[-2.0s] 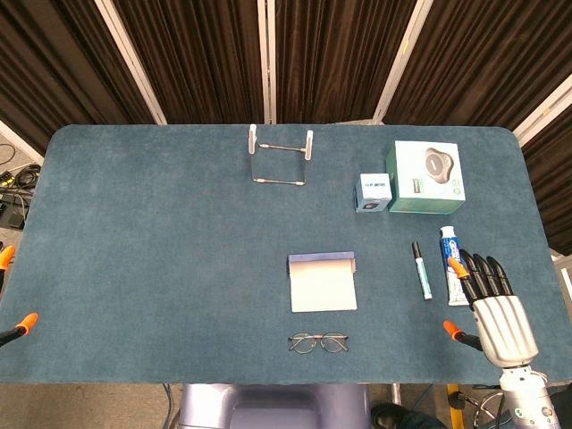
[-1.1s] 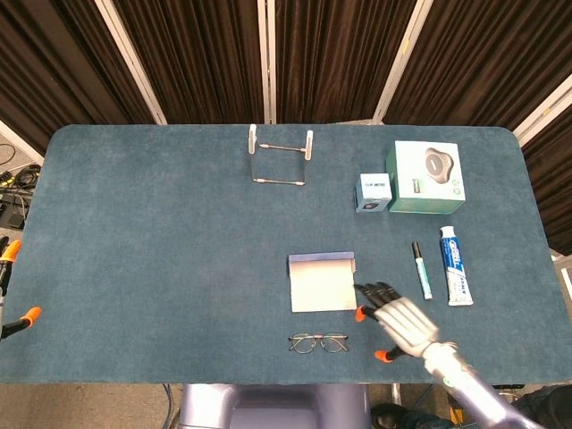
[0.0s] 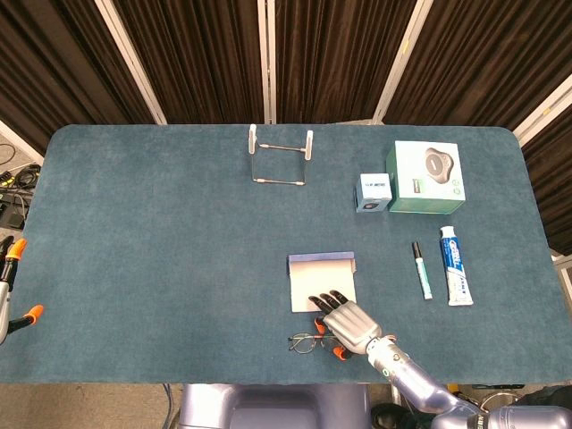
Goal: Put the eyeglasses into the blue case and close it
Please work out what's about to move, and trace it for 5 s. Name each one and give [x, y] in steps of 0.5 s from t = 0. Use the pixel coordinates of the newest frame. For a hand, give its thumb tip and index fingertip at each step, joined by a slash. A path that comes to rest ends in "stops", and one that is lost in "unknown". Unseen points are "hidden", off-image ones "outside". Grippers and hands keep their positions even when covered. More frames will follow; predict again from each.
thin-framed eyeglasses: [318, 343] [318, 343] [319, 343] [317, 343] [314, 332] [316, 295] [317, 276] [317, 277] [317, 278] [319, 276] [325, 269]
left robot hand: [41, 307]/[24, 240] [41, 307]/[24, 239] [41, 307]/[24, 239] [41, 307]/[24, 239] [41, 307]/[23, 239] [39, 305]/[20, 237] [38, 303]/[19, 236] [38, 302]/[20, 235] [40, 302]/[22, 236] [36, 300]/[15, 234] [34, 300]/[13, 233]
right robot hand: [335, 349]/[322, 332] [333, 350]/[321, 334] [329, 350]/[323, 338] [325, 342]/[323, 339] [323, 332]/[320, 328] [324, 295]/[322, 291] [322, 276]/[319, 268] [321, 284]/[310, 255] [313, 295]/[290, 246] [302, 290]/[280, 243] [306, 277]/[288, 230]

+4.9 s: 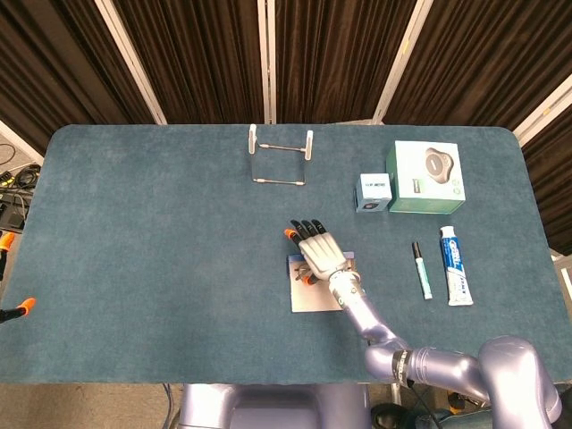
left robot hand: [34, 299]/[13, 233] [36, 300]/[15, 233] [37, 300]/[16, 234] [39, 300]/[19, 234] [40, 301]/[21, 234] stops
right robot hand: [304, 278]/[286, 231] [313, 273]/[295, 224] [328, 276]/[311, 228] [335, 269]/[315, 221] [349, 267]/[329, 218] [366, 270]/[346, 222] [349, 265]/[330, 214] [349, 272]/[326, 223] [357, 311]/[328, 267] [351, 308]/[323, 269] [349, 303]/[322, 265]

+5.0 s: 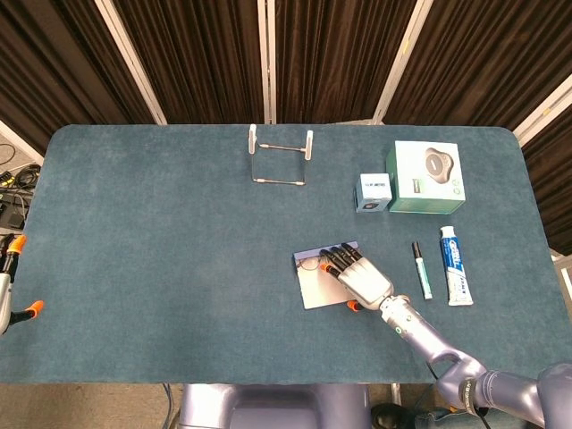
thin-framed eyeglasses: [324, 262] [324, 262] [323, 261] [321, 259] [317, 255] [320, 282] [329, 302] hidden hidden hidden hidden
blue glasses case: [331, 275] [331, 275] [329, 275] [327, 273] [322, 262] [322, 282] [330, 302] [330, 315] [327, 319] stops
left robot hand: [42, 302]/[24, 236] [42, 302]/[24, 236] [43, 302]/[25, 236] [45, 301]/[27, 235] [45, 301]/[27, 235] [45, 302]/[27, 236] [47, 305]/[29, 238] [47, 305]/[30, 238] [47, 304]/[30, 238] [48, 304]/[33, 238] [49, 305]/[36, 239]
right robot hand: [349, 303]/[322, 265] [347, 304]/[322, 267] [345, 303]/[321, 271] [342, 301]/[324, 274] [336, 285]/[323, 269] [336, 286]/[327, 276] [346, 305]/[335, 294] [344, 315]/[330, 304] [338, 315]/[311, 290] [341, 321]/[300, 281] [347, 329]/[309, 299]

